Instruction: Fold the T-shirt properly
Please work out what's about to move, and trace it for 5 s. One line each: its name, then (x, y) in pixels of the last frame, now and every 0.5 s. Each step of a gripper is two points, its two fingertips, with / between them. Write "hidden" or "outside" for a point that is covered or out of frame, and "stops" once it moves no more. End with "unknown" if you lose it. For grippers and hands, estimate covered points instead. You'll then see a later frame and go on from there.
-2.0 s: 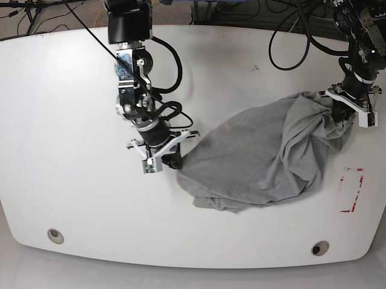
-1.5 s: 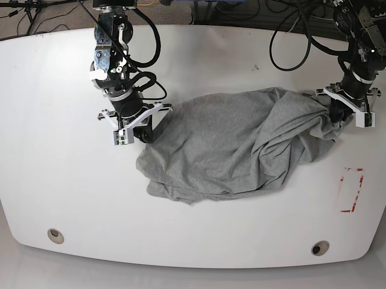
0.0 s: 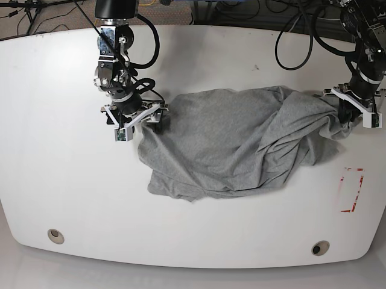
grey T-shirt: (238, 141) (237, 140) (245, 132) (252, 125) (244, 147) (247, 197) (234, 218) (221, 238) (216, 187) (217, 149) (221, 127)
robot's left gripper: (347, 124)/(344, 124) (347, 124)/(345, 124) (361, 128)/(358, 128) (376, 151)/(374, 152) (385, 192)/(382, 192) (381, 229)/(378, 229) outside (383, 275)/(380, 275) (357, 218)/(354, 218) (351, 156)/(348, 156) (362, 118)/(359, 118)
robot's right gripper: (159, 136)/(136, 134) (150, 131)/(149, 131) (147, 134)/(146, 134) (132, 146)/(131, 146) (112, 188)/(111, 188) (90, 240)/(88, 240) (55, 282)/(53, 282) (51, 277)/(49, 277) (64, 217)/(63, 217) (85, 146)/(84, 146) (97, 107)/(95, 108)

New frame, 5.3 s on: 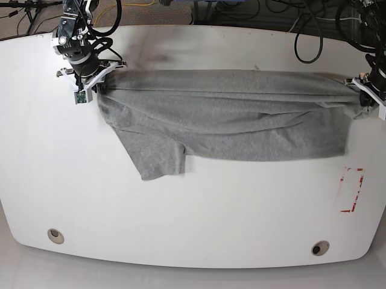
grey T-shirt: (224, 116) (227, 108) (228, 102) (230, 102) (232, 101) (233, 101) (234, 101) (234, 101) (234, 102) (240, 108) (255, 127)
robot's left gripper: (368, 108)/(365, 108) (369, 95)/(366, 95) (367, 87)/(350, 82) (383, 92)/(364, 87) outside/(369, 125) (374, 135)/(357, 135) (350, 133)/(334, 132) (346, 137)/(330, 137) (333, 138)/(332, 138) (351, 150)/(350, 150) (369, 197)/(368, 197)
robot's right gripper: (102, 94)/(101, 94) (105, 86)/(103, 86) (104, 85)/(103, 85) (104, 85)/(103, 85) (104, 88)/(102, 89) (103, 93)/(102, 94) (106, 96)/(104, 96) (106, 96)/(104, 96) (106, 98)/(104, 98) (104, 107)/(103, 107) (93, 146)/(91, 146)

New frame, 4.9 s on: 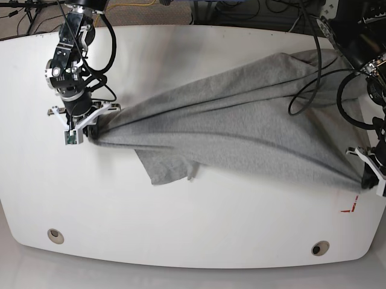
grey T-shirt: (253, 120) (252, 164) (233, 221) (229, 254) (232, 225) (231, 171) (232, 144) (235, 125) (239, 107) (239, 105) (236, 102)
robot's left gripper: (364, 187)/(363, 187) (385, 228)/(384, 228) outside outside outside outside (379, 115)/(378, 115) (376, 86)/(376, 86) (378, 75)/(377, 75) (385, 76)/(369, 72) outside/(376, 103)
robot's right gripper: (95, 136)/(94, 136) (74, 193)/(72, 193) (67, 259)/(65, 259) outside (61, 251)/(59, 251) (71, 157)/(69, 157) (91, 103)/(89, 104) (101, 72)/(100, 72) (116, 54)/(110, 55) (135, 42)/(103, 46) (114, 46)/(83, 49)

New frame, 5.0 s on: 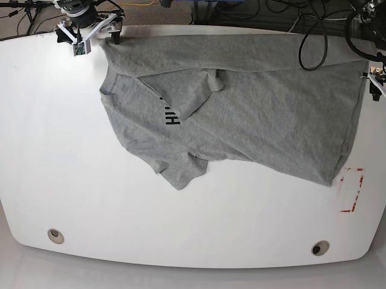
grey T-shirt: (236, 102) (236, 103) (236, 102) (236, 102) (236, 102) (235, 104) (222, 108) (211, 108) (209, 108) stops
robot's left gripper: outside/(376, 103) outside/(378, 113) (383, 118)/(366, 113) (362, 119)/(352, 117) (343, 123)/(342, 123) (335, 124)/(334, 124) (335, 125)/(334, 124) (329, 125)/(327, 125) (331, 127)/(326, 126) (333, 129)/(327, 127) (339, 128)/(333, 126)
robot's right gripper: (114, 46)/(83, 49) (113, 79)/(81, 82) (107, 109)/(75, 111) (139, 117)/(109, 121) (135, 109)/(131, 109) (127, 110)/(123, 110) (108, 127)/(103, 127) (99, 128)/(91, 129) (105, 130)/(76, 133) (93, 109)/(65, 108) (91, 100)/(71, 98)

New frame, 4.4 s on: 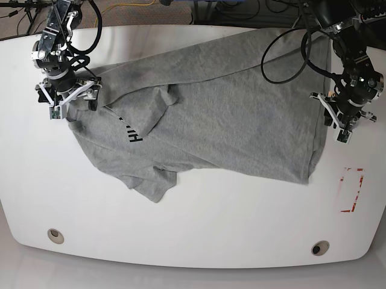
grey T-shirt: (207, 108) (207, 108) (207, 108) (206, 108) (206, 108) (206, 108) (206, 107) (206, 107) (204, 103) stops
robot's left gripper: (333, 129)/(327, 127) (339, 127)/(333, 125) (338, 125)/(332, 123) (338, 123)/(332, 121) (338, 123)/(332, 121) (338, 123)/(332, 121) (338, 123)/(332, 121) (338, 123)/(332, 121) (338, 123)/(332, 121) (335, 118)/(329, 116) (333, 119)/(327, 117)
robot's right gripper: (92, 112)/(64, 111) (93, 102)/(68, 99) (84, 91)/(79, 90) (84, 81)/(76, 80) (83, 104)/(52, 100) (76, 102)/(55, 99) (73, 97)/(72, 97) (80, 84)/(78, 84) (83, 64)/(82, 64) (78, 67)/(72, 67) (88, 87)/(60, 86)

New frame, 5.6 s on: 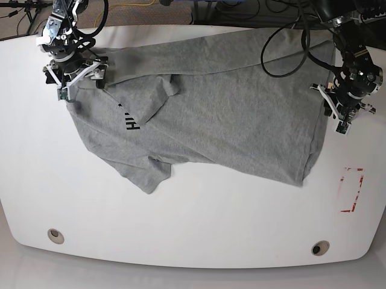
grey T-shirt: (202, 102) (200, 101) (199, 101) (198, 100) (197, 100) (197, 100) (197, 100) (197, 100) (196, 103) (198, 110) (200, 117)
robot's left gripper: (333, 119)/(327, 117) (337, 121)/(331, 119) (337, 121)/(331, 119) (332, 121)/(326, 119) (332, 118)/(326, 115) (326, 112)/(320, 110) (321, 124)/(315, 122) (314, 128)/(309, 126) (314, 125)/(308, 124) (315, 126)/(309, 124) (317, 134)/(312, 133)
robot's right gripper: (100, 90)/(72, 91) (91, 83)/(87, 83) (90, 77)/(88, 77) (94, 58)/(92, 58) (100, 53)/(83, 54) (101, 75)/(80, 77) (98, 110)/(78, 110) (90, 112)/(78, 112) (85, 117)/(74, 115) (87, 129)/(77, 128) (94, 138)/(83, 137)

